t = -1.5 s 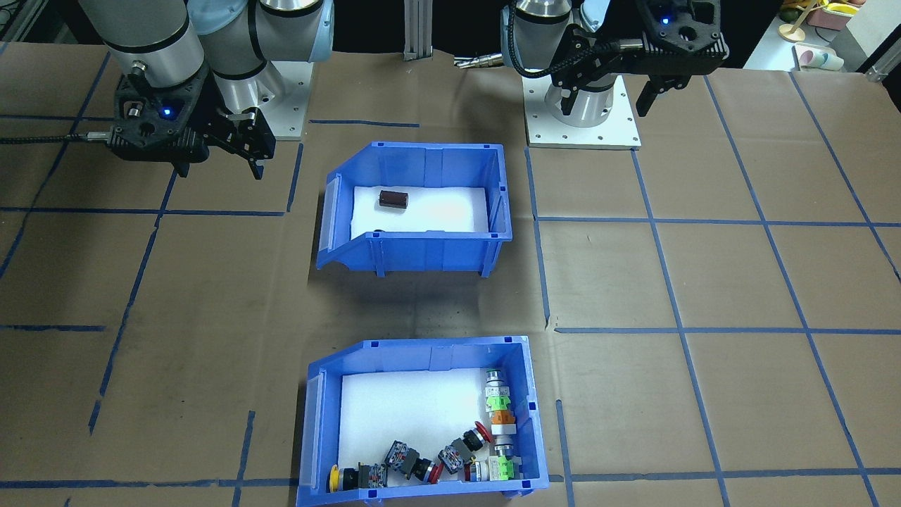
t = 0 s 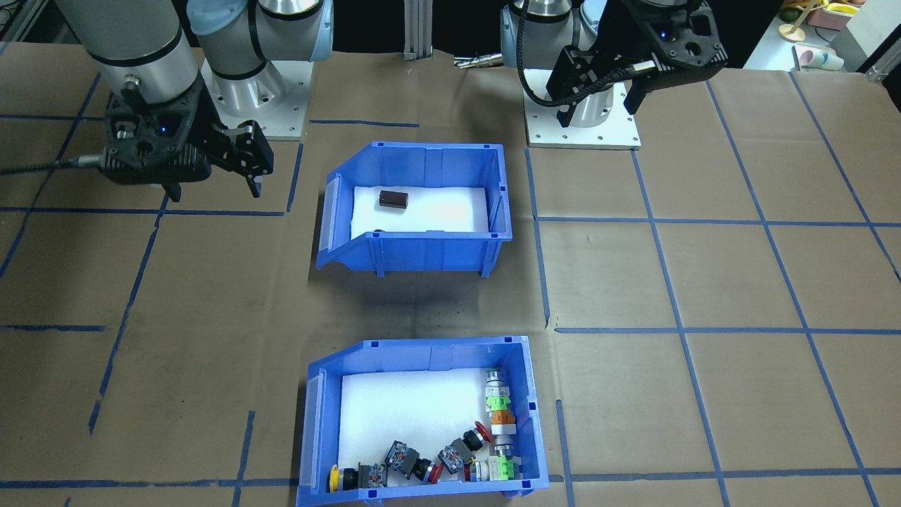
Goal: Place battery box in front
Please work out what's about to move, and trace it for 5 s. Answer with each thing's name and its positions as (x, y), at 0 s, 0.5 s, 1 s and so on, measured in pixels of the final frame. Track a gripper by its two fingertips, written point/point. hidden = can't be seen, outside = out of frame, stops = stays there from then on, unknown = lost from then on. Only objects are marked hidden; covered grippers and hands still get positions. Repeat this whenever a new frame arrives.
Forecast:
blue bin with dark batteries: (417, 208) (417, 208) (417, 208) (417, 208) (417, 208) (417, 208) (416, 209) (426, 216) (465, 240) (501, 265) (469, 343)
blue bin with colourful push buttons: (422, 420) (422, 420) (422, 420) (422, 420) (422, 420) (422, 420) (424, 421) (387, 423) (250, 431) (116, 435) (68, 365)
left gripper: (175, 200)/(258, 196) (272, 260)/(322, 243) (370, 321)/(387, 291) (434, 355)/(433, 319) (453, 368)/(451, 333) (459, 393)/(457, 357) (459, 388)/(458, 366) (414, 385)/(414, 374) (255, 393)/(258, 381) (98, 397)/(105, 384) (26, 316)/(28, 306)
right gripper: (565, 125)/(631, 114) (539, 137)/(581, 121) (513, 149)/(531, 127) (488, 155)/(492, 131) (469, 159)/(472, 135) (462, 171)/(464, 146) (451, 171)/(453, 155) (450, 176)/(452, 167) (475, 195)/(478, 186) (497, 215)/(502, 207) (474, 286)/(480, 276)

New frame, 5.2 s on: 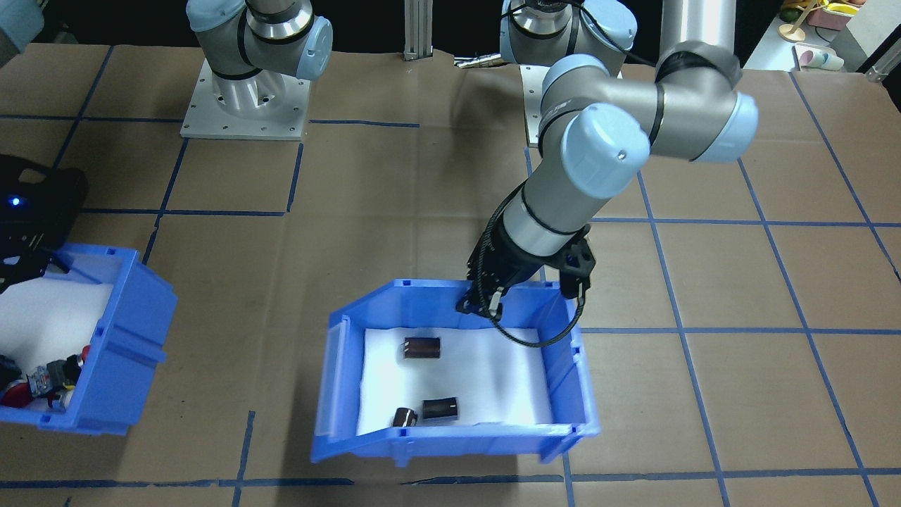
blue bin with dark batteries: (458, 370) (437, 387) (416, 404) (406, 406) (400, 403) stops
blue bin with colourful push buttons: (51, 339) (71, 304) (92, 269) (101, 259) (106, 258) (140, 243) (205, 227) (282, 213) (353, 228) (366, 231) (371, 232)
left gripper: (0, 287)/(0, 277) (33, 250)/(35, 240) (67, 212)/(70, 203) (80, 203)/(84, 194) (86, 203)/(90, 194) (128, 190)/(132, 182) (209, 177)/(211, 170) (303, 166)/(304, 159) (374, 183)/(374, 175) (387, 186)/(387, 179) (392, 187)/(392, 180)
right gripper: (466, 311)/(472, 301) (448, 333)/(454, 323) (431, 355)/(436, 344) (421, 359)/(429, 342) (413, 358)/(426, 332) (458, 300)/(478, 272) (511, 236)/(555, 220) (560, 175)/(636, 176) (555, 158)/(629, 161) (562, 152)/(636, 155) (571, 147)/(645, 151)

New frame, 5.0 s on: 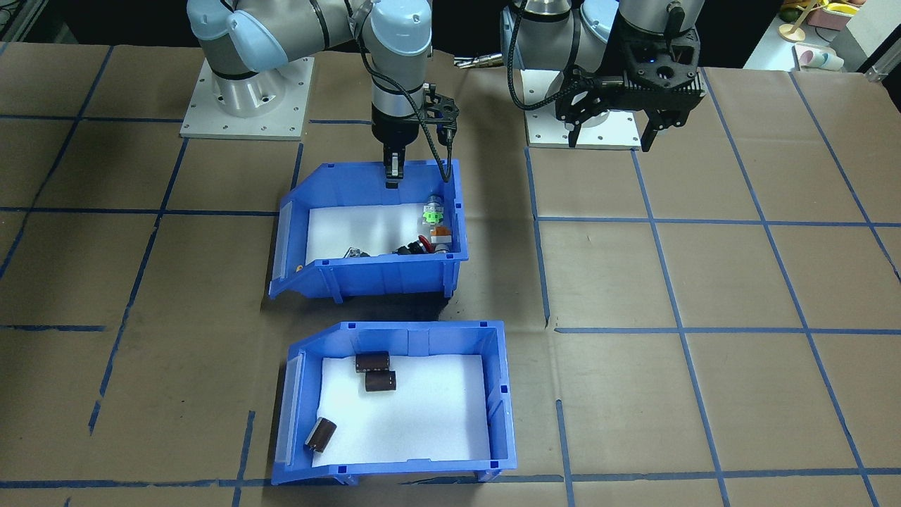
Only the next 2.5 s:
left gripper: (393, 187)/(393, 180) (354, 190)/(359, 175) (316, 192)/(326, 169) (263, 186)/(294, 168) (194, 172)/(265, 171) (179, 172)/(257, 176)

